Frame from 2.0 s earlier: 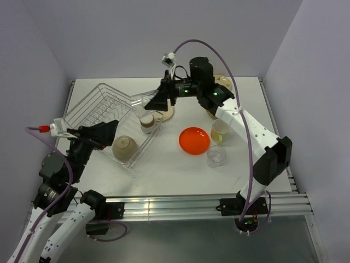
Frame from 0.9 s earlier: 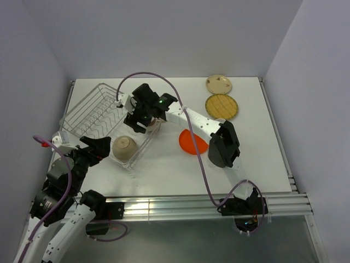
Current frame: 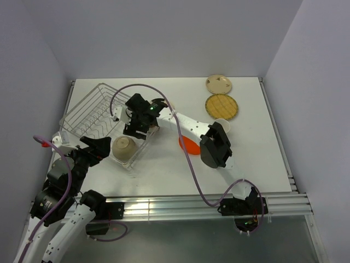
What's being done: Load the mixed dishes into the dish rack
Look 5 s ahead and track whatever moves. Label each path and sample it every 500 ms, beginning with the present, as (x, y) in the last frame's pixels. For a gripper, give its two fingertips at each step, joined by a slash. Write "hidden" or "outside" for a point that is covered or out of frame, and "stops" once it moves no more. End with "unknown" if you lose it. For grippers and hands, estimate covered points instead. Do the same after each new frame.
clear drinking glass: hidden hidden hidden hidden (217, 156) (217, 156) (217, 156) (217, 156) (217, 157) (214, 159) (191, 143)
robot's left gripper: (94, 145)/(109, 137) (94, 145)/(108, 137) (94, 145)/(108, 137) (94, 145)/(108, 137) (96, 141)/(108, 135) (151, 139)/(161, 135) (202, 150)/(211, 150) (206, 154)/(214, 155) (204, 155)/(212, 156) (207, 157)/(207, 157) (188, 147)/(188, 147)
robot's right gripper: (139, 137)/(141, 123) (139, 139)/(141, 125) (139, 140)/(141, 124) (138, 141)/(139, 124) (130, 133)/(132, 114) (187, 115)/(194, 104) (220, 122)/(232, 118) (223, 120)/(235, 117) (223, 121)/(234, 118) (223, 121)/(234, 118) (212, 122)/(221, 116)

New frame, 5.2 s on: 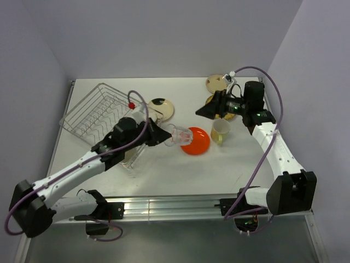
clear drinking glass: (179, 135) (159, 118) (157, 114) (156, 115) (157, 116) (157, 116) (151, 106) (131, 98) (128, 104) (129, 108) (129, 112)
robot's left gripper: (171, 135)/(171, 135) (151, 118)/(151, 118) (150, 112)/(150, 112) (149, 114)/(149, 114) (152, 115)/(152, 115) (149, 114)/(151, 114) (130, 114)/(139, 113) (101, 131)/(116, 124) (91, 138)/(106, 130) (91, 141)/(106, 133) (91, 141)/(106, 133)
robot's right gripper: (196, 112)/(204, 109) (170, 96)/(170, 107) (166, 95)/(163, 107) (160, 105)/(158, 116) (157, 108)/(155, 119) (157, 111)/(154, 119) (152, 103)/(150, 107) (129, 98)/(137, 91) (126, 107)/(136, 97) (128, 113)/(136, 102) (129, 115)/(136, 104)

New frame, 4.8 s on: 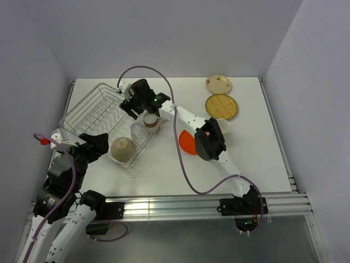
clear drinking glass: (130, 111) (129, 113) (129, 114) (129, 114) (130, 113) (132, 112) (132, 112) (134, 113) (137, 114) stops
robot's left gripper: (91, 141)/(106, 133) (90, 142)/(105, 134) (90, 142)/(104, 134) (90, 143)/(105, 134) (96, 140)/(110, 131) (107, 120)/(118, 112) (111, 110)/(119, 106) (118, 111)/(127, 108) (119, 117)/(130, 114) (110, 113)/(123, 108) (100, 110)/(117, 104)
robot's right gripper: (129, 115)/(136, 103) (129, 116)/(136, 104) (129, 119)/(135, 107) (128, 119)/(136, 104) (124, 117)/(133, 103) (154, 98)/(162, 85) (180, 111)/(188, 101) (183, 113)/(191, 103) (184, 114)/(192, 104) (192, 114)/(203, 104) (219, 113)/(235, 111)

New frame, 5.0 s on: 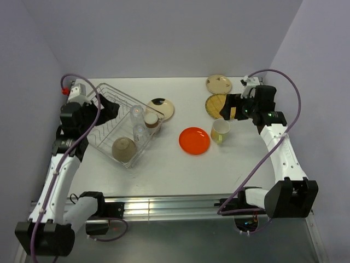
yellow-green mug: (220, 131) (220, 131) (220, 131) (219, 130) (211, 115) (198, 98) (188, 97) (185, 96) (184, 94) stops
robot's left gripper: (102, 111)/(118, 105) (114, 123)/(126, 119) (113, 126)/(125, 124) (118, 128)/(127, 124) (140, 126)/(142, 120) (178, 122)/(177, 117) (192, 110)/(188, 106) (193, 109)/(190, 105) (194, 110)/(192, 107) (190, 109)/(188, 106) (188, 107)/(188, 107)
robot's right gripper: (221, 112)/(237, 111) (225, 127)/(237, 120) (221, 127)/(228, 120) (224, 123)/(224, 122) (217, 111)/(218, 111) (207, 85)/(207, 85) (195, 90)/(196, 89) (193, 87)/(193, 86) stops

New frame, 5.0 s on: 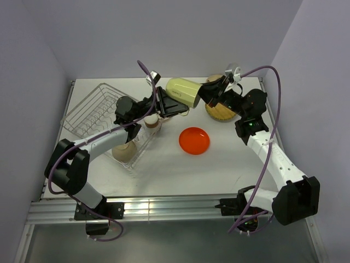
yellow-green mug: (183, 93) (172, 93) (155, 94) (128, 104) (121, 109) (117, 113) (123, 118) (126, 124) (128, 127) stops
robot's left gripper: (188, 107)/(188, 107) (181, 106)/(181, 105) (158, 107)/(160, 107) (124, 118)/(127, 118) (105, 119)/(107, 120) (108, 121)/(110, 123) (114, 124)/(116, 125) (118, 130)/(119, 132) (120, 132)/(121, 134) (117, 125)/(123, 135) (109, 115)/(120, 130)
robot's right gripper: (193, 85)/(194, 85) (190, 92)/(198, 82) (196, 99)/(204, 88) (202, 101)/(211, 91) (204, 102)/(212, 92) stops

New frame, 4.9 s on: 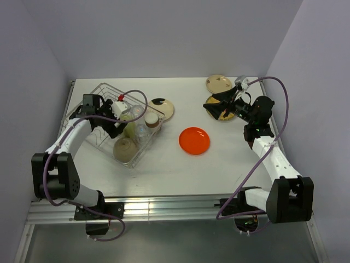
orange plate: (194, 141) (194, 141) (194, 141) (194, 141) (194, 142) (194, 140) (193, 126) (191, 122) (190, 123) (190, 129) (189, 130)
robot's left gripper: (112, 117)/(122, 132) (99, 104)/(116, 116) (102, 115)/(120, 116) (109, 127)/(123, 127) (115, 125)/(127, 126) (135, 126)/(144, 127) (164, 129)/(174, 131) (179, 123)/(182, 124) (180, 124)/(180, 125) (179, 130)/(179, 130) (175, 128)/(179, 130)
robot's right gripper: (204, 104)/(213, 95) (201, 109)/(209, 100) (201, 133)/(208, 129) (206, 139)/(212, 135) (205, 138)/(205, 138) (206, 134)/(206, 134) (205, 119)/(205, 119) (204, 114)/(204, 114) (201, 116)/(203, 113) (193, 122)/(195, 117) (193, 122)/(193, 122)

